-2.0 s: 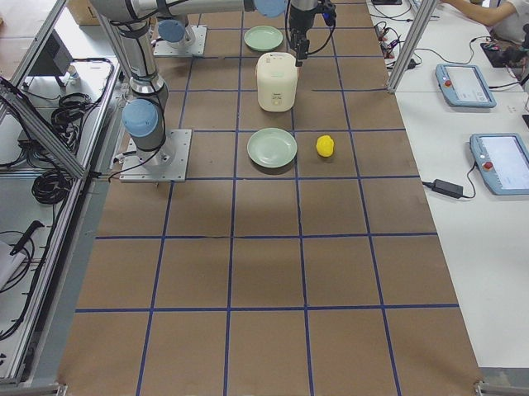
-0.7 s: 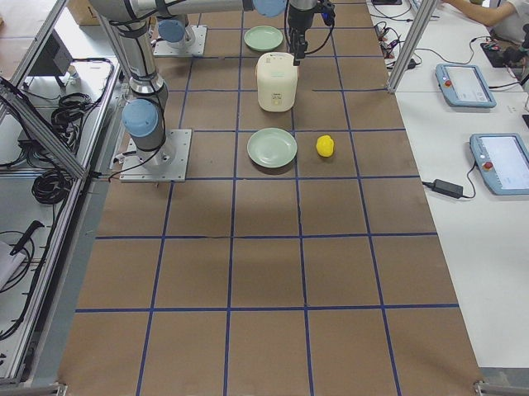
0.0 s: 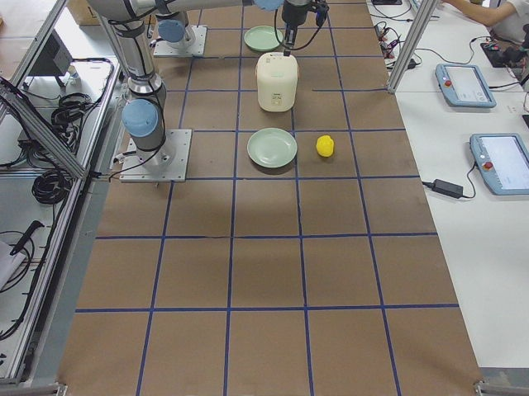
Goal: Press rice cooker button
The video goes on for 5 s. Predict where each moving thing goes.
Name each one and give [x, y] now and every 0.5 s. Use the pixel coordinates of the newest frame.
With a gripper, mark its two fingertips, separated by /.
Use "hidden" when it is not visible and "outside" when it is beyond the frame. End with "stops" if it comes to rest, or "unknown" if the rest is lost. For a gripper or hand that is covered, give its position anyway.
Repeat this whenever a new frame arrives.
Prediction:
robot's right gripper: [287, 54]/[286, 57] [281, 50]/[281, 51] [276, 61]/[276, 61] [277, 65]/[277, 65] [278, 69]/[278, 70] [278, 71]/[278, 71] stops

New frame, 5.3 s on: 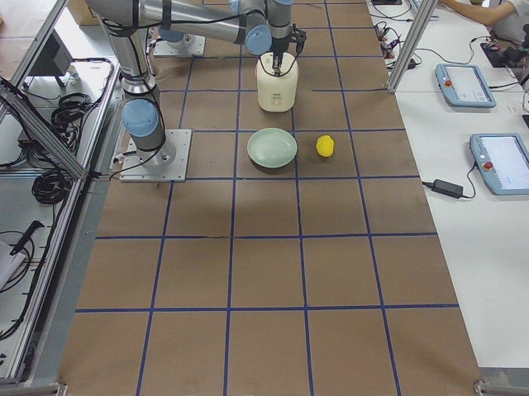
cream rice cooker: [277, 82] [277, 82] [277, 79] [277, 75] [277, 70] stops
robot's right gripper: [277, 75]/[277, 75] [277, 75]/[277, 75] [279, 72]/[279, 73] [283, 65]/[283, 67] [290, 57]/[289, 62] [292, 56]/[291, 63] [289, 48]/[286, 62] [289, 46]/[286, 63] [286, 47]/[285, 64] [288, 50]/[286, 66] [289, 54]/[288, 70]

